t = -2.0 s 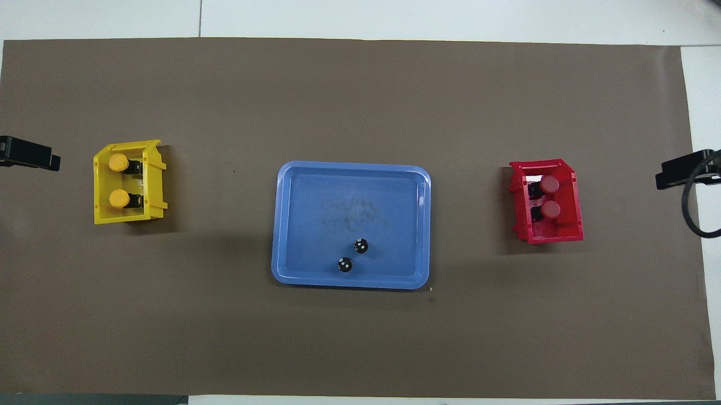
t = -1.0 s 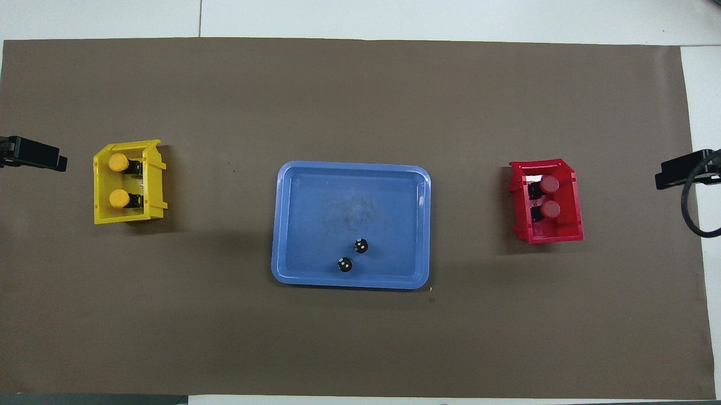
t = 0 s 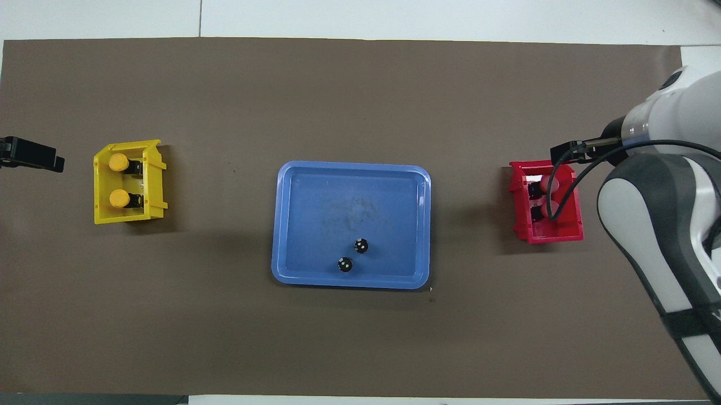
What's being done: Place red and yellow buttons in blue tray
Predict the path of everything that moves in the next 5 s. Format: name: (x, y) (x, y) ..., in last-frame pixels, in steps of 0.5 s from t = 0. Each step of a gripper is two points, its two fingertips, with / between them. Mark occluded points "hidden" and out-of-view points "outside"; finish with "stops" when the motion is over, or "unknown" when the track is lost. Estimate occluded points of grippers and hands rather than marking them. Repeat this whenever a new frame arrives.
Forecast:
red button: (545, 186) (545, 186) (545, 186) (546, 186) (495, 184) (398, 179) hidden hidden hidden (359, 200) (359, 200)
robot's left gripper: (55, 164)/outside (55, 164)/outside (55, 164)/outside (55, 164)/outside (55, 164)/outside (51, 155)/outside (109, 163)/(75, 163) (132, 156)/(105, 157) (130, 156)/(102, 157) (128, 156)/(101, 157) (123, 155)/(105, 156)
robot's right gripper: (597, 153)/(554, 157) (567, 164)/(536, 166) (560, 175)/(531, 178) (552, 182)/(534, 184) (570, 162)/(552, 164) (414, 169)/(396, 167) (377, 187)/(360, 185) (372, 193)/(356, 191) (374, 198)/(348, 195) (434, 160)/(391, 157) (588, 170)/(540, 172)

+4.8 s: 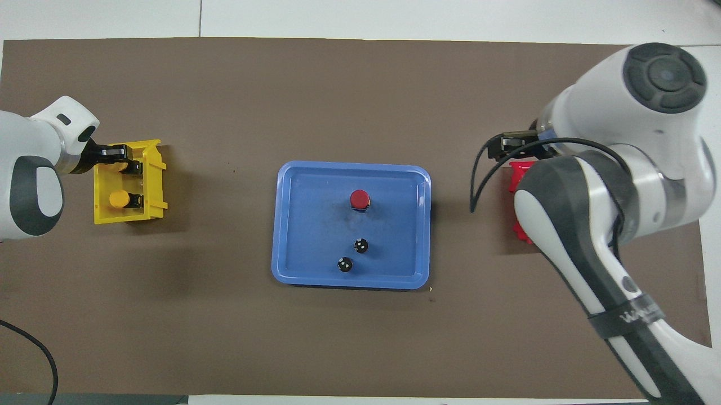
red button: hidden (546, 210) (546, 210) (546, 210) (548, 207) (546, 196) hidden hidden hidden (394, 198) (394, 198)
yellow button: (124, 164) (102, 139) hidden hidden hidden hidden (326, 201) stops
robot's left gripper: (127, 156)/(104, 158) (91, 129)/(68, 131) (265, 155)/(246, 161) (315, 183)/(297, 188) (329, 193)/(312, 199) (326, 188)/(284, 199) (186, 168)/(134, 167) (100, 161)/(49, 162) (122, 172)/(86, 174) (132, 188)/(100, 189) (130, 197)/(99, 198)
robot's right gripper: (551, 155)/(503, 156) (582, 187)/(544, 189) (574, 198)/(540, 200) (567, 202)/(536, 205) (558, 208)/(540, 210) (574, 186)/(554, 189) (459, 171)/(438, 171) (416, 183)/(397, 183) (407, 194)/(389, 195) (416, 189)/(385, 189) (543, 145)/(490, 137)

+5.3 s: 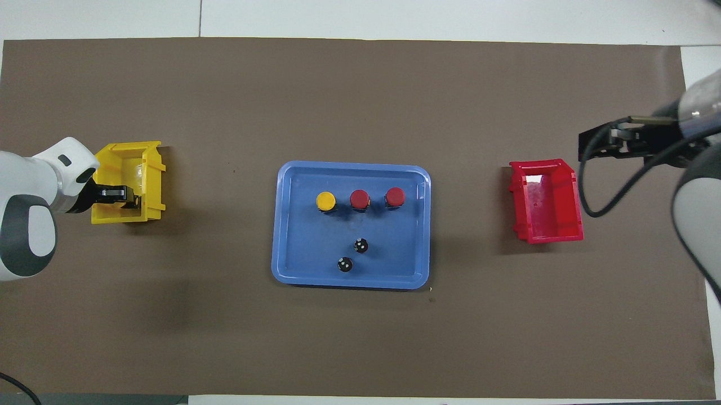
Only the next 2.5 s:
yellow button: (122, 200) (131, 182) (179, 172) (258, 193) (293, 210) (297, 214)
robot's left gripper: (130, 196)/(104, 197) (100, 166)/(79, 168) (163, 159)/(142, 163) (271, 185)/(251, 189) (303, 206)/(285, 210) (300, 206)/(279, 210)
robot's right gripper: (638, 158)/(577, 153) outside/(673, 176) outside/(682, 177) stops

